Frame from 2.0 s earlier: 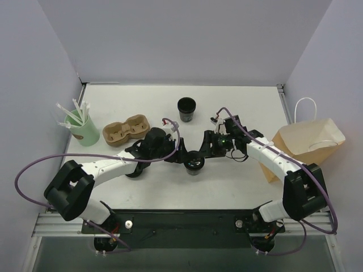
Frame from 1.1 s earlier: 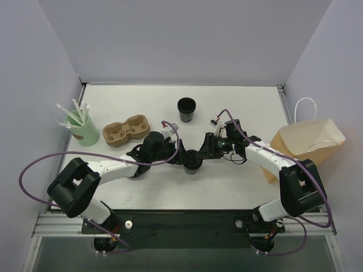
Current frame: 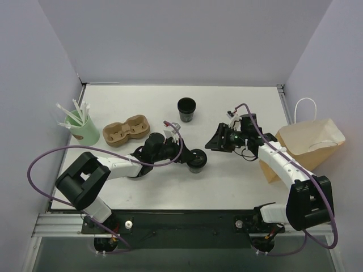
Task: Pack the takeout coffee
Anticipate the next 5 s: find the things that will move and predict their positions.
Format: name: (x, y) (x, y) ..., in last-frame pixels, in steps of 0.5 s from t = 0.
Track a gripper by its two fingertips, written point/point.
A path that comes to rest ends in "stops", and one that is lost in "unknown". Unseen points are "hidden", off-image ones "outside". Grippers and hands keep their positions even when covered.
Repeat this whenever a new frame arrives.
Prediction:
black lidded coffee cup: (197, 161) (198, 160) (198, 160) (198, 160) (199, 161) (200, 160) (201, 159) (199, 158) (201, 157) (203, 156) (204, 156)
robot's left gripper: (189, 155)/(195, 157) (190, 154)/(196, 157) (190, 155)/(196, 157) (190, 155)/(196, 157) (191, 155)/(197, 156) (192, 155)/(198, 156) (192, 154)/(198, 156) (191, 154)/(197, 156) (194, 151)/(200, 153) stops
robot's right gripper: (206, 146)/(211, 148) (206, 149)/(210, 151) (206, 151)/(208, 152) (206, 151)/(207, 152) (210, 150)/(214, 152) (212, 155)/(215, 157) (210, 154)/(212, 156) (209, 154)/(210, 155) (216, 152)/(219, 154) (216, 148)/(219, 151) (214, 147)/(217, 150)

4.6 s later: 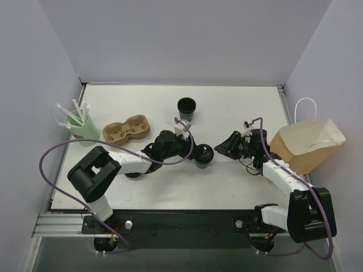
black lidded coffee cup: (204, 156) (205, 156) (205, 155) (207, 154) (208, 153) stops
robot's left gripper: (195, 150)/(202, 153) (196, 150)/(203, 154) (197, 150)/(203, 153) (199, 147)/(205, 150) stops
robot's right gripper: (215, 148)/(218, 150) (214, 146)/(216, 149) (212, 151)/(214, 154) (214, 145)/(218, 147) (215, 144)/(218, 146) (215, 144)/(217, 146) (214, 145)/(217, 147) (219, 135)/(224, 139) (217, 140)/(221, 143) stops

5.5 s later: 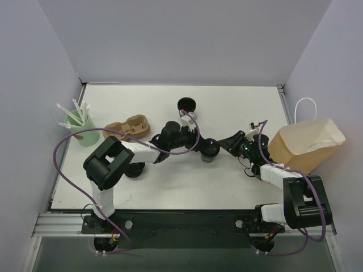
black lidded coffee cup: (209, 150) (209, 149) (205, 152) (201, 157) (198, 160) (197, 160) (197, 160) (197, 160) (197, 159) stops
robot's left gripper: (201, 145)/(207, 148) (200, 144)/(206, 146) (196, 146)/(203, 148) (192, 149)/(202, 151) (185, 151)/(198, 155) (164, 148)/(178, 153) (165, 159)/(177, 162) (176, 156)/(185, 157) (181, 158)/(189, 158) (185, 158)/(187, 158) (187, 157)/(189, 156)
robot's right gripper: (218, 143)/(220, 144) (217, 142)/(218, 143) (214, 145)/(217, 146) (216, 143)/(222, 147) (214, 143)/(228, 145) (203, 153)/(219, 151) (197, 151)/(212, 148) (195, 155)/(210, 151) (196, 155)/(207, 152) (196, 153)/(206, 152) (197, 151)/(207, 151)

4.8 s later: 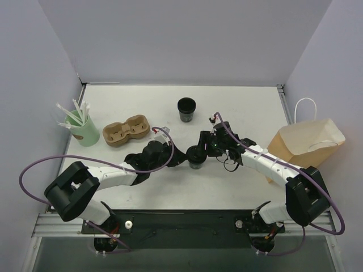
black lidded coffee cup: (196, 157) (197, 156) (199, 156) (201, 157) (201, 158) (200, 159) (201, 159) (201, 159) (201, 159) (202, 158) (205, 155)
robot's left gripper: (185, 158)/(187, 158) (185, 158)/(189, 157) (179, 143)/(194, 146) (150, 157)/(167, 164) (142, 160)/(160, 168) stops
robot's right gripper: (196, 153)/(205, 153) (198, 150)/(207, 151) (201, 151)/(214, 152) (198, 151)/(215, 148) (195, 155)/(212, 150) (192, 155)/(209, 150) (192, 154)/(210, 149) (193, 157)/(210, 151) (195, 155)/(211, 149) (194, 156)/(212, 150) (199, 152)/(215, 147)

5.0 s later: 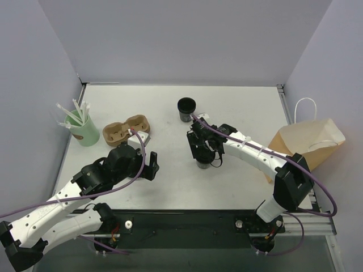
black lidded coffee cup: (204, 156) (224, 128) (221, 125) (221, 125) (221, 125) (221, 125) (221, 125) (221, 125) hidden hidden hidden
brown paper bag: (301, 149) (301, 149) (301, 149) (301, 149) (301, 149) (294, 151) (272, 156) (244, 158) (221, 150) (210, 146) (201, 146)
robot's left gripper: (140, 159)/(158, 167) (140, 159)/(158, 167) (139, 159)/(157, 167) (137, 158)/(156, 166) (137, 159)/(156, 166) (137, 159)/(156, 166) (136, 158)/(155, 166) (128, 156)/(148, 162) (112, 155)/(133, 157) stops
robot's right gripper: (198, 153)/(213, 149) (218, 122)/(233, 122) (214, 118)/(232, 117) (245, 109)/(269, 107) (270, 136)/(294, 135) (275, 143)/(278, 142) (261, 147)/(263, 147) (220, 150)/(222, 150) (191, 140)/(193, 141) (181, 136)/(183, 137) (174, 139)/(176, 139)

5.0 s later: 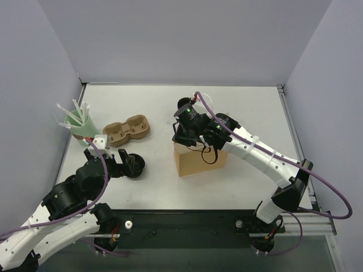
robot's left gripper: (112, 155)/(133, 156) (112, 156)/(133, 157) (111, 149)/(134, 147) (113, 133)/(131, 129) (118, 121)/(133, 118) (119, 124)/(133, 120) (121, 129)/(134, 126) (121, 130)/(132, 127) (122, 128)/(130, 126) (122, 126)/(131, 124) (122, 128)/(133, 125)
robot's right gripper: (174, 139)/(176, 139) (167, 135)/(176, 139) (182, 126)/(202, 126) (217, 134)/(237, 129) (225, 158)/(243, 151) (245, 155)/(260, 153) (240, 151)/(257, 151) stops

